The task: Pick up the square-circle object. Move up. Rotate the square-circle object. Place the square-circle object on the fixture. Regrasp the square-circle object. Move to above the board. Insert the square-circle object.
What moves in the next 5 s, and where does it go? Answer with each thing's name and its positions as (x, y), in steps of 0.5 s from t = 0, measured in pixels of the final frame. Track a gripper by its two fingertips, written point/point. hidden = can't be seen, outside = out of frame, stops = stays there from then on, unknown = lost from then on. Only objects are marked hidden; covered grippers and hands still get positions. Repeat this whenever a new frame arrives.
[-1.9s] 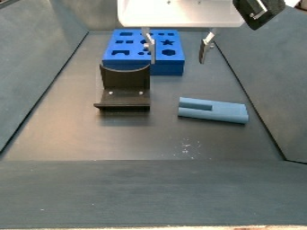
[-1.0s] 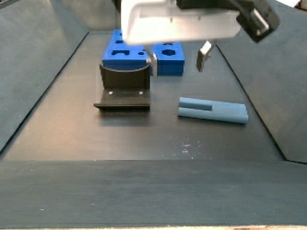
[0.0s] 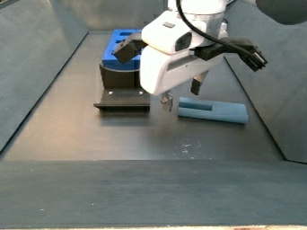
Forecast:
light blue square-circle peg: (213, 110) (213, 110) (213, 110) (212, 113) (213, 111) (216, 103) (218, 96) (221, 97) (226, 103) (225, 106) (222, 109)
gripper: (169, 109)/(192, 94) (180, 117)/(197, 99) (187, 121)/(202, 102) (191, 116)/(198, 107) (191, 116)/(198, 108) (192, 117)/(199, 108) (195, 101)/(202, 93) (207, 103)/(214, 93) (204, 101)/(216, 94) (202, 100)/(218, 95) (201, 98)/(219, 97)

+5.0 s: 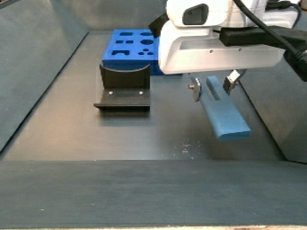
light blue square-circle peg: (222, 109) (215, 110) (208, 108) (201, 106) (198, 104) (196, 101) (196, 96) (196, 94) (197, 92) (200, 91) (203, 89)
gripper: (201, 98)/(219, 97) (201, 96)/(219, 98) (201, 95)/(219, 100) (202, 94)/(218, 101) (204, 93)/(217, 102) (206, 92)/(214, 103) (208, 92)/(212, 103) (211, 92)/(209, 103) (213, 93)/(206, 102) (215, 93)/(204, 101) (217, 95)/(202, 100)

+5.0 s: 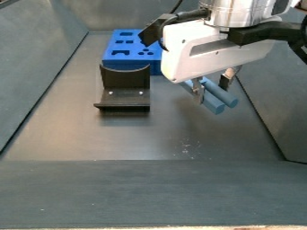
light blue square-circle peg: (203, 89) (208, 87) (208, 92) (205, 107) (202, 110) stops
gripper: (217, 95)/(202, 100) (219, 96)/(201, 98) (218, 101)/(201, 102) (214, 117)/(197, 118) (224, 111)/(187, 113) (230, 93)/(190, 94) (234, 81)/(195, 87) (229, 80)/(197, 93) (224, 78)/(202, 96) (219, 76)/(208, 98) (213, 75)/(215, 100)

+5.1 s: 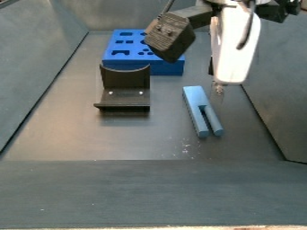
light blue square-circle peg: (202, 110) (202, 110) (202, 110) (202, 110) (202, 110) (202, 110) (202, 110) (203, 110) (204, 109) (205, 108) (208, 93)
gripper: (212, 75)/(216, 100) (207, 75)/(222, 100) (202, 76)/(228, 99) (197, 78)/(232, 96) (194, 80)/(235, 93) (192, 83)/(236, 90) (192, 86)/(235, 87) (192, 98)/(232, 98) (189, 113)/(226, 113) (197, 118)/(214, 118) (200, 101)/(218, 101)

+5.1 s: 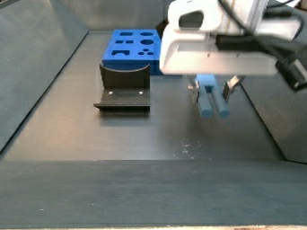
light blue square-circle peg: (209, 89) (215, 67) (217, 41) (193, 18) (171, 8) (157, 12) (143, 18) (129, 18) (121, 16) (123, 37) (123, 63)
gripper: (201, 98)/(219, 98) (207, 74)/(227, 74) (214, 46)/(236, 47) (178, 20)/(197, 24) (160, 12)/(178, 16) (146, 13)/(163, 17) (131, 29)/(151, 32) (116, 30)/(136, 32) (112, 30)/(132, 29) (114, 48)/(133, 48) (115, 79)/(132, 79)

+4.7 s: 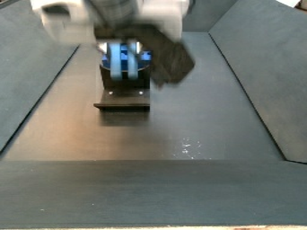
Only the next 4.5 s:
light blue square-circle peg: (124, 49) (123, 73) stops
gripper: (115, 63)/(133, 63) (116, 86)/(131, 86) (109, 87)/(138, 87) (102, 70)/(139, 70) (98, 46)/(139, 45) (119, 47)/(160, 47) (142, 47)/(183, 47) (156, 49)/(189, 54) (159, 47)/(188, 54) (161, 48)/(186, 56)

